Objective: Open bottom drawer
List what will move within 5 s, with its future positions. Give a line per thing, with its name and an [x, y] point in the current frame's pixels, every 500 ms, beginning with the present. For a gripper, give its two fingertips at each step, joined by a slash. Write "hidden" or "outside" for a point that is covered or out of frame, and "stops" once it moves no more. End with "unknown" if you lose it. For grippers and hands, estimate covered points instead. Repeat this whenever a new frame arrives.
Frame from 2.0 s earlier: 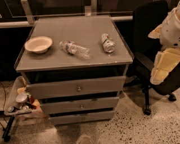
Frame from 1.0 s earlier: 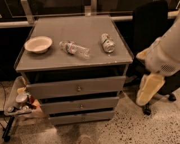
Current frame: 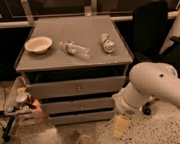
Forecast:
robot gripper with yellow fingers: [112, 96]/[116, 138] [110, 102]/[113, 140] [103, 118]/[106, 143] [100, 126]/[101, 143] [99, 126]/[99, 143] [98, 125]/[95, 143] [98, 122]/[93, 143] [98, 122]/[91, 143] [99, 122]/[90, 143] [99, 118]/[91, 140] [99, 116]/[91, 138]

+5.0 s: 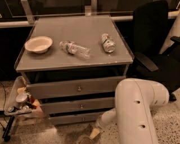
gray wooden drawer with knob: [82, 117] [82, 117] [82, 117] [82, 117] [82, 117] [82, 117] [82, 118] [81, 119] [81, 119] [81, 121] [81, 122]
robot gripper with yellow fingers: [99, 116]/[91, 138] [100, 113]/[91, 134] [100, 111]/[90, 131] [99, 111]/[90, 130] [99, 111]/[90, 130] [98, 112]/[89, 130] [98, 114]/[89, 132] [98, 115]/[89, 133] [98, 116]/[90, 134] [99, 118]/[90, 137] [100, 121]/[91, 140]

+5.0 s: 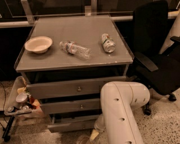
gray wooden drawer with knob: [81, 122] [81, 122] [81, 122] [81, 123] [81, 123] [81, 124] [81, 124] [81, 125] stops
robot gripper with yellow fingers: [100, 121]/[91, 140] [100, 121]/[90, 140] [100, 121]/[90, 141] [100, 123]/[91, 143] [101, 123]/[91, 143] [101, 124]/[91, 143] [101, 125]/[91, 143] [101, 127]/[92, 143] [102, 128]/[92, 143] [102, 129]/[92, 143] [102, 130]/[93, 143]

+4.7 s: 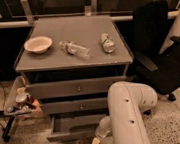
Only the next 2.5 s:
robot gripper with yellow fingers: [102, 129]/[93, 143] [103, 131]/[93, 143] [103, 133]/[94, 143] [103, 134]/[94, 143] outside outside

